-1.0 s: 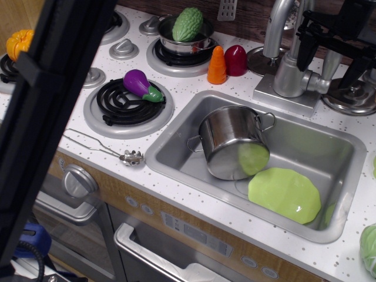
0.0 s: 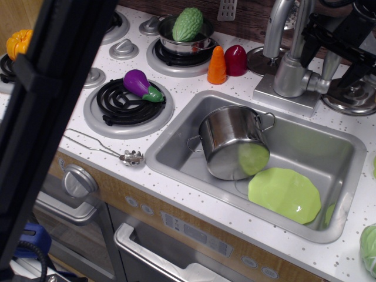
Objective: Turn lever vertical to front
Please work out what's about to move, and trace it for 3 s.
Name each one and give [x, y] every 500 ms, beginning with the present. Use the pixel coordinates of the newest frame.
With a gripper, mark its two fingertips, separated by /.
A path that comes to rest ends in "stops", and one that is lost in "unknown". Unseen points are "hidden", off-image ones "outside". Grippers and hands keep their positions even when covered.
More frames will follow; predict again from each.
silver faucet lever: [329, 68] [329, 68] [329, 68] [329, 70] [326, 78] [321, 89] [318, 95]
black gripper: [304, 68]/[340, 89] [310, 64]/[345, 84] [316, 52]/[351, 72] [322, 59]/[343, 69] [314, 81]/[334, 88] [309, 97]/[329, 103] [307, 107]/[328, 113]

